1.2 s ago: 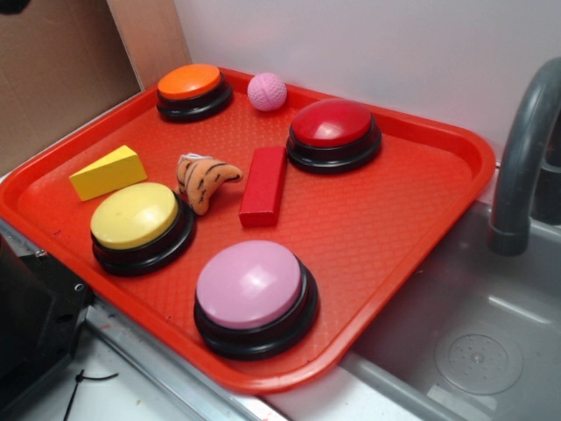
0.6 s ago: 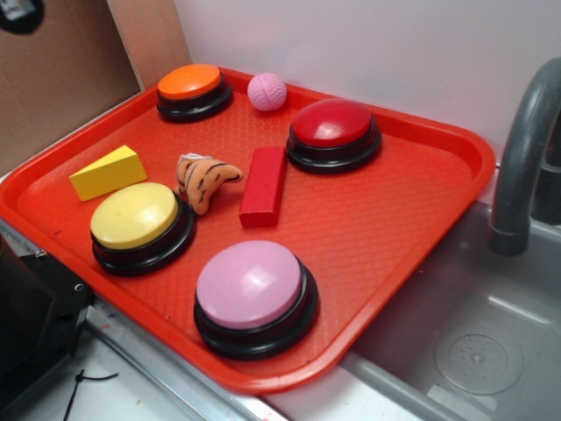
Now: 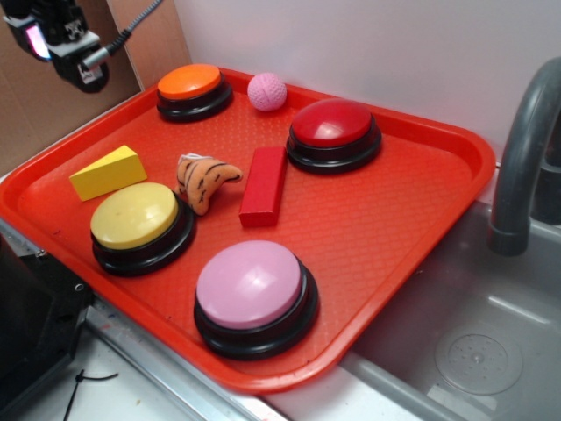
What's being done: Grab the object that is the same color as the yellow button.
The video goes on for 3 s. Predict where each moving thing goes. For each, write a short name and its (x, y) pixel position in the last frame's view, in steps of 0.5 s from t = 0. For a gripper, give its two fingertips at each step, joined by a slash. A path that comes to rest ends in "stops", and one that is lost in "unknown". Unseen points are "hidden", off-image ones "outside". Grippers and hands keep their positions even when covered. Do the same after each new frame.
yellow wedge block: (110, 173) (110, 173) (109, 173) (107, 174) (108, 132) (110, 78) (111, 46)
robot's right gripper: (48, 67)/(87, 91) (80, 119)/(117, 140) (95, 156)/(133, 177) (104, 169)/(131, 184) (109, 159)/(134, 170) (107, 80)/(137, 88) (126, 27)/(155, 37)

